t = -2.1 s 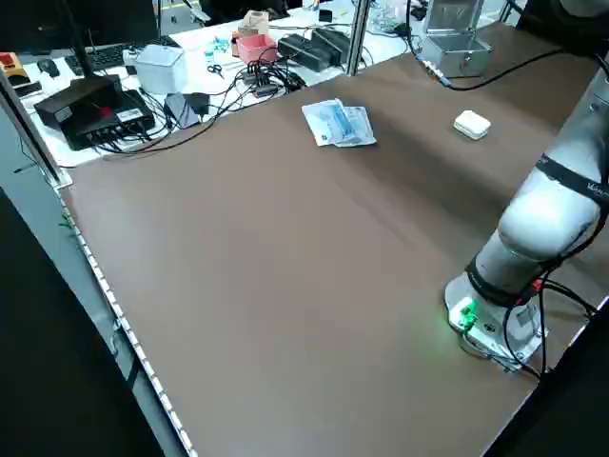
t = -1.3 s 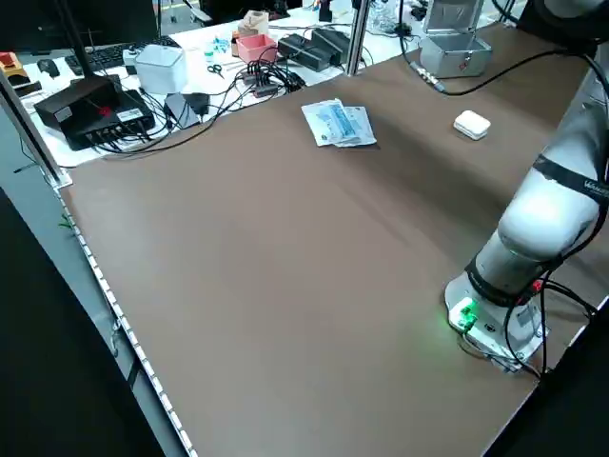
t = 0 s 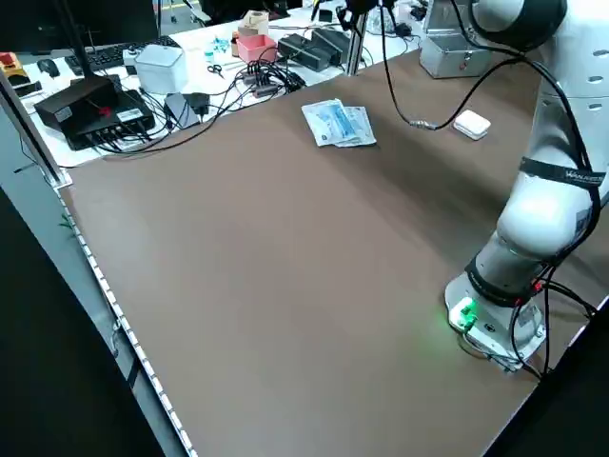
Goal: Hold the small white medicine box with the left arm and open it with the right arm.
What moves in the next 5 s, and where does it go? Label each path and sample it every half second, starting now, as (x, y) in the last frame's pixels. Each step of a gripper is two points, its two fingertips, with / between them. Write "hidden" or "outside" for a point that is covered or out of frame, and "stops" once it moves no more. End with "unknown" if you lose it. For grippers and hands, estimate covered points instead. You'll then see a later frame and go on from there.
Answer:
left gripper: (354, 34)/(394, 30) (378, 50)/(411, 41) (402, 65)/(429, 51) (424, 84)/(447, 68) (443, 101)/(464, 85) (454, 110)/(473, 94) (465, 119)/(481, 102) (466, 124)/(483, 107) (468, 129)/(485, 112) stops
right gripper: outside outside outside outside outside outside (493, 61)/(506, 64) (490, 75)/(501, 78) (487, 89)/(496, 92) (485, 100)/(493, 103) (484, 108)/(491, 110)

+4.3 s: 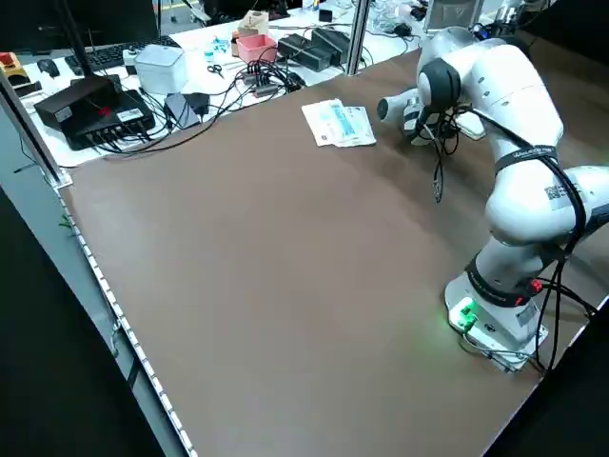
right gripper: (485, 96)/(494, 99) (484, 104)/(492, 107) (483, 112)/(490, 115) (482, 119)/(488, 121) (482, 121)/(487, 124) (481, 123)/(487, 126) (480, 125)/(486, 128) (479, 125)/(485, 128) (478, 124)/(484, 127) (478, 122)/(483, 125) (477, 120)/(482, 122)

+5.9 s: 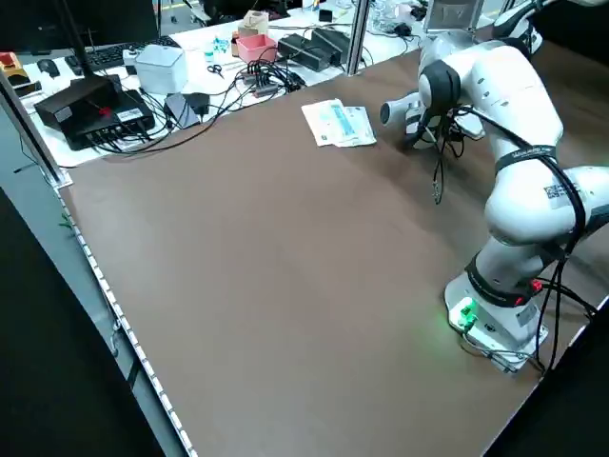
left gripper: (467, 132)/(483, 118) (460, 130)/(477, 114) (452, 128)/(471, 109) (430, 111)/(452, 92) (407, 91)/(430, 74) (378, 76)/(405, 60) (351, 69)/(379, 53) (338, 69)/(366, 50) (333, 61)/(362, 44) (332, 50)/(362, 37) (332, 41)/(362, 30)
right gripper: (474, 115)/(480, 118) (472, 116)/(478, 118) (470, 116)/(476, 118) (468, 122)/(474, 124) (466, 129)/(471, 130) (464, 134)/(469, 135) (461, 134)/(466, 135) (457, 127)/(462, 128) (466, 97)/(472, 98) (482, 54)/(490, 56) outside

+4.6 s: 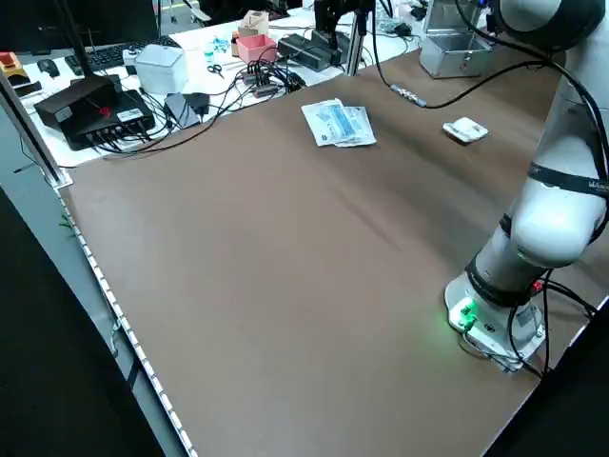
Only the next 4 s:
left gripper: (332, 48)/(363, 35) (332, 40)/(362, 29) (332, 32)/(362, 22) (335, 25)/(365, 17) (338, 18)/(368, 12) (335, 15)/(366, 10) (335, 14)/(365, 8) stops

